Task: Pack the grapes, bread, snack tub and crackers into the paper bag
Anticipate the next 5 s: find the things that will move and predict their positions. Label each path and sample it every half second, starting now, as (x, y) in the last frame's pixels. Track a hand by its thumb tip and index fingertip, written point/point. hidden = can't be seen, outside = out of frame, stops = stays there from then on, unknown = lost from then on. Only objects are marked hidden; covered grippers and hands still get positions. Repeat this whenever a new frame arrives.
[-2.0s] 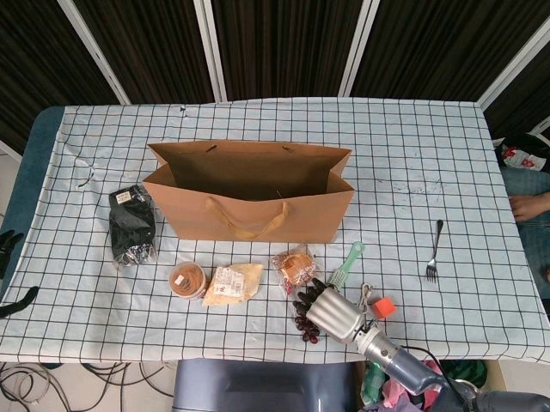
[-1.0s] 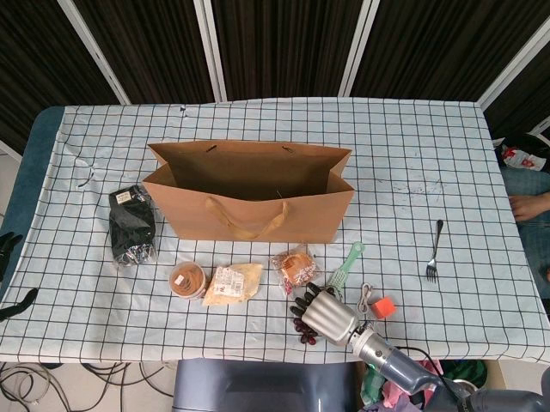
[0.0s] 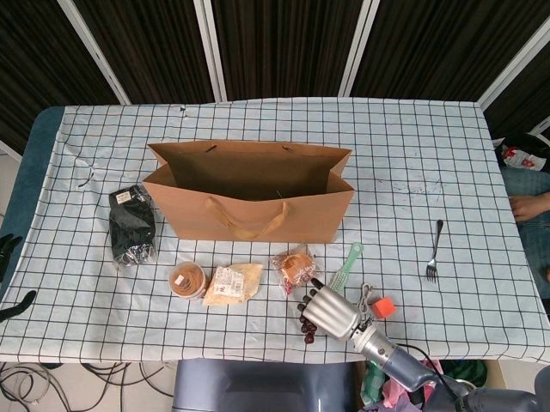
bunch of purple grapes: (310, 319) (324, 303) (373, 222) (330, 171) (272, 156) hidden hidden hidden hidden hidden hidden
left robot hand: (33, 292)/(21, 238) (33, 292)/(19, 238) (33, 293)/(19, 238) (29, 290)/(14, 236) (25, 289)/(9, 234) (25, 289)/(9, 235) (24, 288)/(7, 234) (24, 288)/(7, 235) (20, 287)/(1, 233) (14, 285)/(0, 232) (14, 284)/(0, 232)
right robot hand: (315, 323)/(299, 308) (330, 306)/(314, 289) (382, 232)/(368, 199) (339, 184)/(323, 147) (279, 171)/(260, 132) (272, 179)/(241, 124) (312, 177)/(286, 115) (408, 221)/(396, 156) (380, 294)/(358, 239) (333, 307)/(306, 263) (308, 294)/(277, 255)

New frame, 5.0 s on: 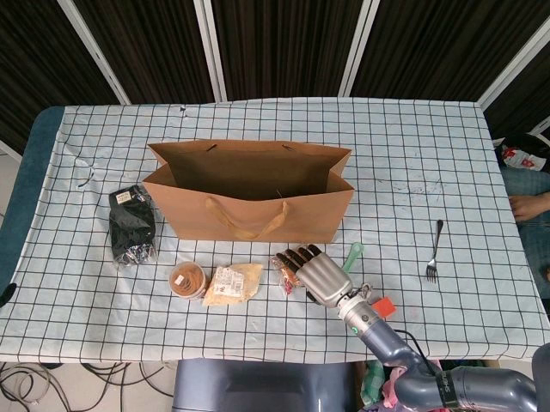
wrapped bread bun: (296, 269) (296, 269) (295, 271) (296, 274) (358, 254) (385, 204) (332, 153) (282, 154) (260, 198) (257, 207) (257, 206)
right robot hand: (308, 294)/(277, 255) (300, 285)/(272, 251) (296, 287)/(272, 257) (296, 290)/(274, 260) (355, 274)/(342, 233) (381, 225)/(372, 179) (331, 173)/(319, 124) (284, 170)/(265, 114) (284, 176)/(262, 114) (344, 204)/(329, 141) (402, 279)/(391, 221)

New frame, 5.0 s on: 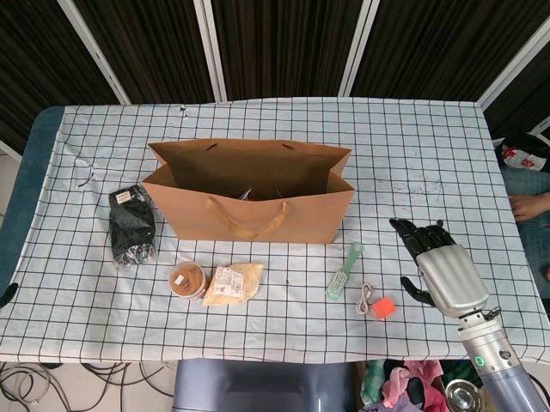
round snack tub: (187, 281) (187, 281) (187, 281) (187, 281) (187, 281) (186, 281) (182, 280) (189, 277) (211, 260) (240, 209) (243, 154)
left robot hand: (15, 284)/(0, 231) (64, 306)/(60, 245) (129, 312)/(144, 252) (184, 306)/(207, 254) (190, 302)/(214, 256) (191, 299)/(210, 262) (190, 297)/(204, 266) (199, 294)/(213, 266) (224, 278)/(240, 247) (254, 227)/(270, 192) (257, 172)/(269, 134)
right robot hand: (402, 279)/(391, 221) (441, 300)/(439, 245) (473, 306)/(484, 253) (477, 307)/(490, 254) (475, 307)/(487, 255) (475, 306)/(487, 254) (476, 306)/(488, 253) (480, 304)/(495, 252) (488, 304)/(505, 252) (494, 304)/(511, 252) (504, 302)/(524, 251)

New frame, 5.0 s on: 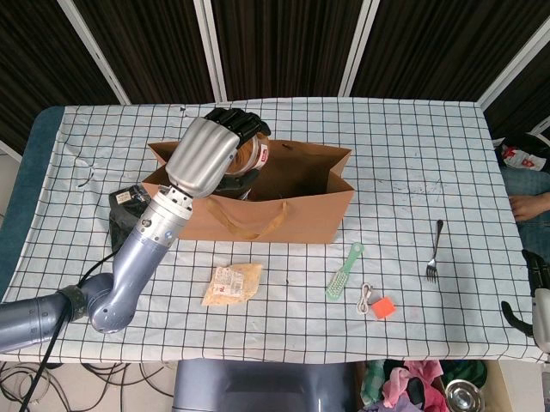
round snack tub: (243, 154) (237, 169) hidden (218, 204) (218, 204) (218, 204) (218, 204) (218, 204) (218, 204) (218, 204) hidden
packet of crackers: (233, 284) (233, 284) (233, 284) (233, 284) (233, 284) (233, 284) (233, 284) (236, 282) (241, 281) (247, 295) (249, 236)
left robot hand: (257, 172)/(269, 134) (247, 188)/(269, 130) (228, 196)/(251, 126) (146, 249)/(159, 188) (133, 294)/(149, 235) (162, 313)/(183, 257) (205, 312)/(231, 260) (228, 300)/(251, 264) (235, 291)/(254, 268) (235, 306)/(262, 278) (232, 257)/(260, 215)
right robot hand: (504, 302)/(524, 251) (506, 301)/(528, 250) (507, 300)/(529, 249) (511, 301)/(535, 249) (488, 304)/(502, 251) (479, 305)/(489, 251) (483, 304)/(497, 251) (485, 303)/(500, 250) (486, 302)/(502, 250) stops

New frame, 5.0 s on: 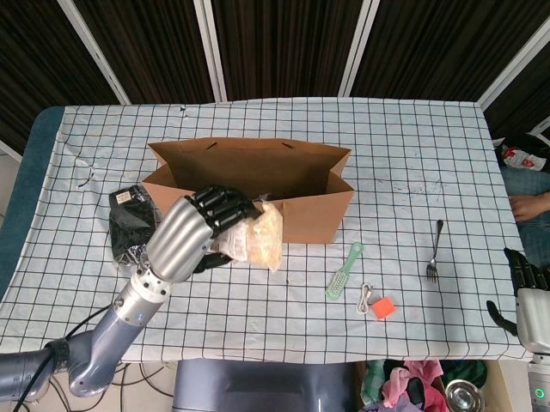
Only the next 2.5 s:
packet of crackers: (249, 236) (257, 167) hidden hidden hidden hidden
left robot hand: (232, 257)/(260, 215) (247, 191)/(266, 142) (243, 188)/(262, 125) (197, 212)/(213, 137) (96, 263)/(99, 194) (45, 299)/(34, 233)

